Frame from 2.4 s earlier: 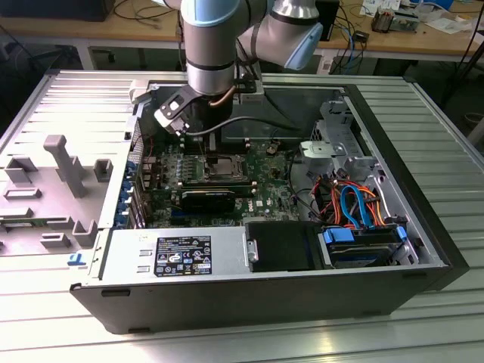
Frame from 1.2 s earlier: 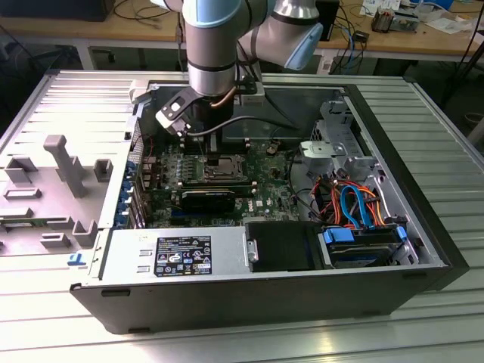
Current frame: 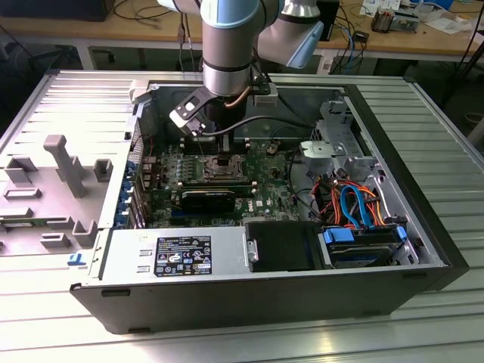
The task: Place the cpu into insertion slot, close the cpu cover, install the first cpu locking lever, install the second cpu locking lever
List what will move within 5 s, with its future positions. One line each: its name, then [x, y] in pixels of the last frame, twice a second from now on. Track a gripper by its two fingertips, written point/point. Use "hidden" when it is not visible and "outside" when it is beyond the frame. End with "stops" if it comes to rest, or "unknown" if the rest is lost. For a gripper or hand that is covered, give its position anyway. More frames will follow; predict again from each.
gripper: [223, 164]/[223, 164] [223, 164]/[223, 164] [223, 164]/[223, 164] [223, 161]/[223, 161] [223, 157]/[223, 157] [223, 154]/[223, 153] [223, 151]/[223, 151] stops

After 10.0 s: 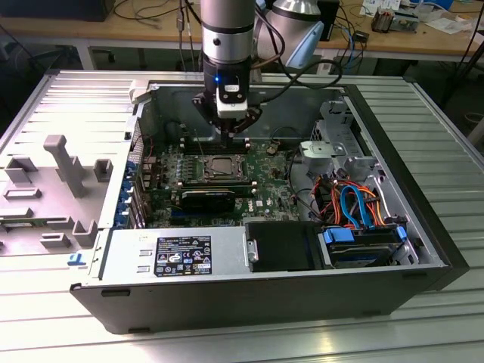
gripper: [227, 144]/[226, 144] [227, 144]/[226, 144] [227, 144]/[226, 144] [227, 144]/[226, 144] [227, 144]/[226, 144] [227, 144]/[226, 144] [227, 144]/[227, 144] [227, 143]/[227, 143] [223, 143]/[223, 143] [214, 144]/[214, 144] [206, 144]/[206, 144]

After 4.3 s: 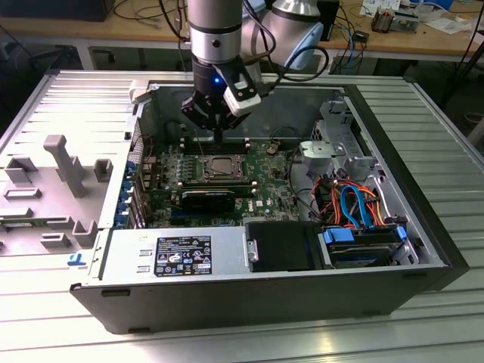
gripper: [218, 143]/[217, 143] [210, 144]/[210, 144] [202, 144]/[201, 144] [200, 144]/[200, 144] [200, 144]/[200, 144] [200, 144]/[200, 144] [198, 144]/[198, 144] [193, 144]/[193, 144] [191, 144]/[191, 144] [190, 143]/[190, 143] [190, 140]/[190, 140]

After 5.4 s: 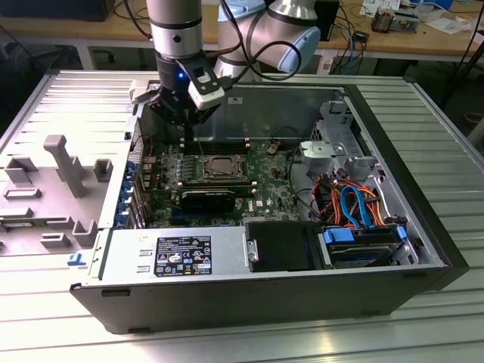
metal cpu locking lever: [200, 144] [200, 144] [201, 144] [203, 143] [206, 143] [208, 143] [211, 145] [213, 146] [216, 147] stops
gripper: [190, 138]/[190, 138] [190, 137]/[190, 137] [190, 137]/[190, 137] [195, 137]/[194, 137] [200, 137]/[200, 137] [205, 137]/[205, 137] [206, 137]/[206, 137] [206, 137]/[206, 137] [206, 137]/[206, 137] [212, 142]/[212, 142] [216, 143]/[216, 143]

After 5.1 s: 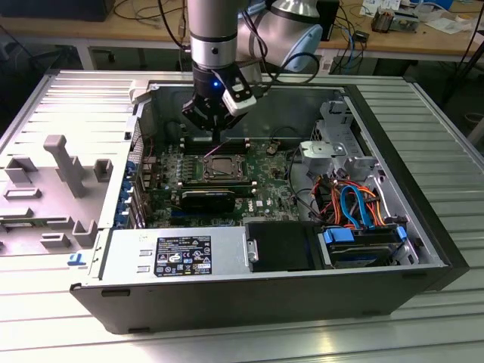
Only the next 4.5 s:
gripper: [217, 143]/[216, 143] [217, 144]/[217, 144] [217, 144]/[217, 144] [217, 144]/[217, 144] [219, 144]/[219, 144] [222, 144]/[222, 144] [226, 145]/[226, 145] stops

